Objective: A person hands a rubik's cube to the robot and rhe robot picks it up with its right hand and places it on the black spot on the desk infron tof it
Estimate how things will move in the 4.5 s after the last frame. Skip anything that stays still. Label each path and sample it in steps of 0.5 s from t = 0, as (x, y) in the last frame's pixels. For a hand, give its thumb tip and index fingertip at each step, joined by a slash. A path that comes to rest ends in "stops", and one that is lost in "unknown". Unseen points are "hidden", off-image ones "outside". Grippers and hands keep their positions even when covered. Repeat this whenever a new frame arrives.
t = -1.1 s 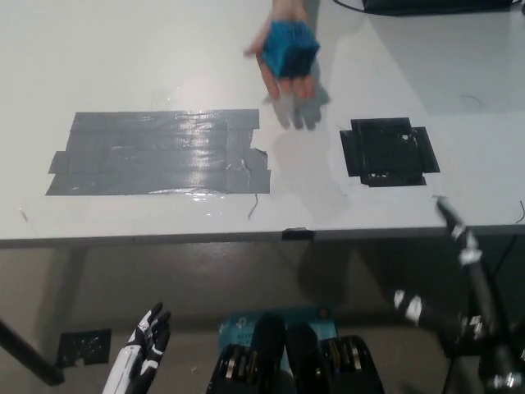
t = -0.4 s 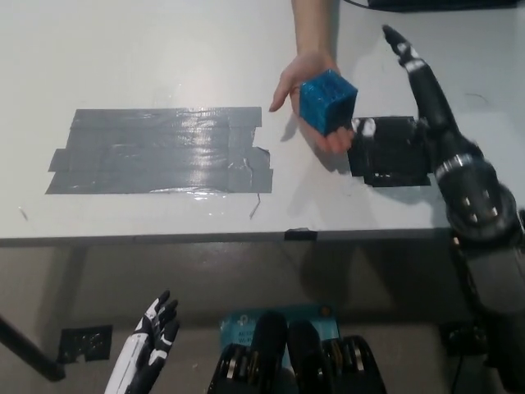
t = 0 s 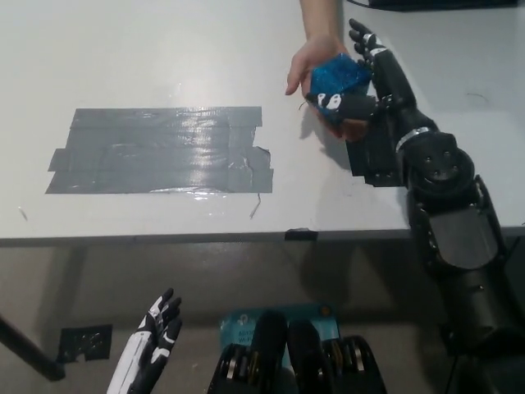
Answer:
blue rubik's cube: (340, 86) (345, 98) (364, 81) (392, 44) (418, 79) (400, 126) (386, 131) (383, 131) (382, 132) (388, 132)
human hand: (287, 94)/(339, 137) (314, 110)/(322, 161) (329, 81)/(337, 135) (326, 10)/(331, 34) outside outside outside outside outside outside
left robot hand: (178, 320)/(171, 290) (176, 312)/(174, 282) (179, 307)/(173, 276) (175, 301)/(170, 270) (174, 297)/(170, 267) (177, 293)/(172, 264) (179, 291)/(174, 261) (183, 291)/(177, 261) (186, 302)/(180, 272) (187, 305)/(180, 275)
right robot hand: (308, 97)/(352, 21) (313, 109)/(355, 48) (347, 79)/(375, 42) (373, 38)/(420, 2) (401, 76)/(442, 34) (388, 106)/(430, 52) (385, 73)/(454, 9) (391, 161)/(468, 89) (378, 331)/(422, 238) (366, 343)/(399, 260)

